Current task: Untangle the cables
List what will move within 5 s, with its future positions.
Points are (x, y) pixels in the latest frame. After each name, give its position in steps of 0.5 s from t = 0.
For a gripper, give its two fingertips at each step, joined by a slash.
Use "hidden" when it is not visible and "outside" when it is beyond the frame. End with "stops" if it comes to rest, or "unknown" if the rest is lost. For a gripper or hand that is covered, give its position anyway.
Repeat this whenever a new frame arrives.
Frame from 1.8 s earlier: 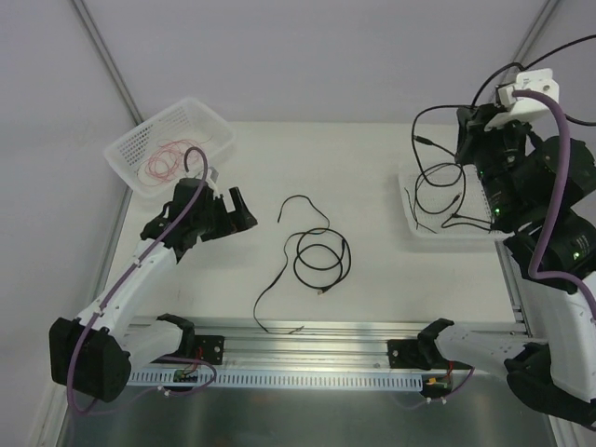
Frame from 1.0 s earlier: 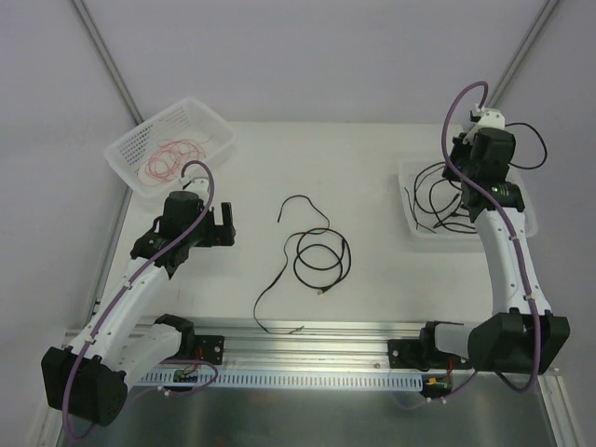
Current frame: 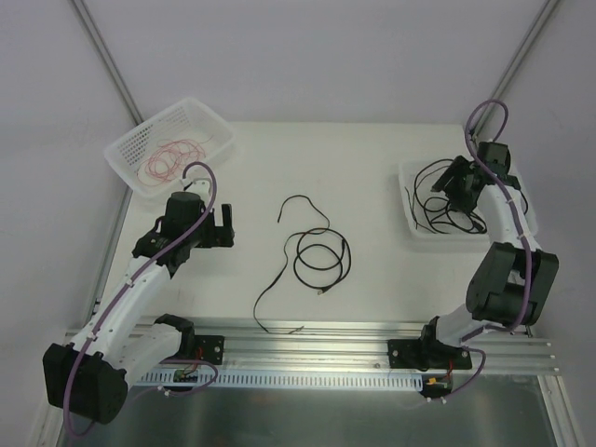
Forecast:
coiled black cable: (322, 260) (322, 260) (322, 260) (323, 259) (325, 254) (347, 195) (432, 165) (442, 209) stops
robot's right gripper: (433, 190)/(451, 203) (378, 184)/(407, 188) (328, 252)/(357, 248) (330, 257)/(354, 256) (348, 254)/(348, 254) (379, 192)/(379, 192) (464, 173)/(464, 173) (456, 187)/(480, 202) (391, 189)/(419, 196) (293, 245)/(315, 240) (282, 260)/(292, 256)

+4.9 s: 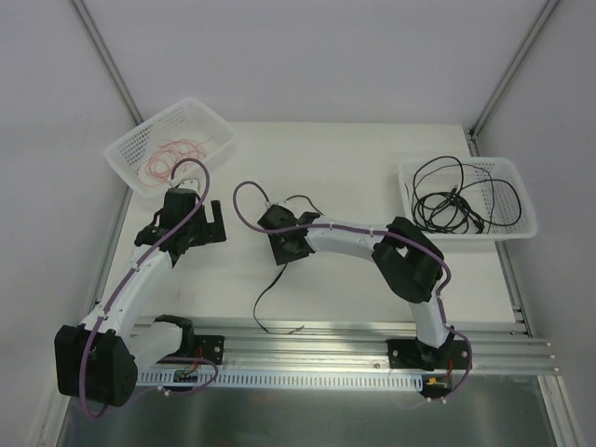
thin flat black cable: (292, 260) (296, 261) (328, 212) (396, 188) (458, 181) (462, 177) (470, 192) (466, 198) stops
robot's left gripper: (189, 236)/(222, 231) (189, 236)/(222, 232) (190, 236)/(223, 232) (191, 236)/(224, 232) (191, 236)/(224, 232) (191, 236)/(224, 232) (192, 236)/(225, 232) (193, 237)/(225, 233) (194, 233)/(227, 229) (173, 228)/(208, 226) (133, 263)/(172, 262)
robot's right gripper: (282, 260)/(293, 257) (295, 255)/(295, 255) (360, 190)/(360, 190) (430, 118)/(430, 118) (490, 83)/(490, 83) (492, 132)/(492, 132) (513, 161)/(513, 161) (462, 190)/(483, 201) (478, 168)/(512, 189) (488, 228)/(528, 250) (478, 287)/(519, 300)

